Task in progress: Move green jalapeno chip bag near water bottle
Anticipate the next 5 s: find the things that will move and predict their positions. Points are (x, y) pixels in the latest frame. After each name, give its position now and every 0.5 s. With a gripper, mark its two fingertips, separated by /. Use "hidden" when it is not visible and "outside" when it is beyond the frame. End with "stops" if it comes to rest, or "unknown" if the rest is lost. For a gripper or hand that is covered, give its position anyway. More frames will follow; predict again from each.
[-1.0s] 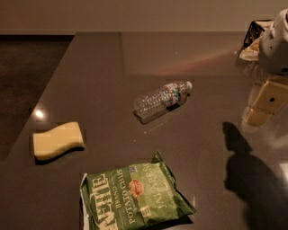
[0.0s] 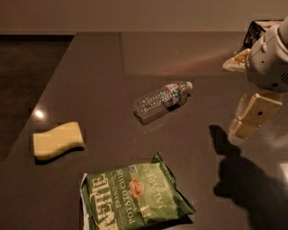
green jalapeno chip bag: (132, 198) (132, 198) (132, 198) (132, 198) (132, 198) (132, 198) (133, 197) (134, 195) (147, 181) (168, 158) (190, 141)
robot gripper: (224, 66)/(234, 141) (207, 80)/(221, 156) (194, 93)/(210, 169) (190, 99)/(206, 176) (179, 115)/(195, 194) (163, 129)/(180, 213) (157, 144)/(170, 213) (156, 159)/(161, 205) (169, 153)/(169, 183) (190, 134)/(188, 162) (210, 119)/(207, 146)

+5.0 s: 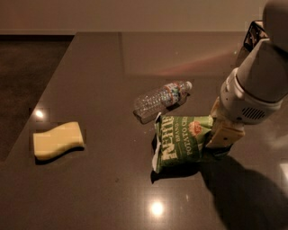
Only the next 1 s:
green jalapeno chip bag: (190, 141) (197, 133) (193, 125)
robot gripper: (210, 119)/(207, 146) (218, 114)/(212, 139) (215, 108)/(208, 131)

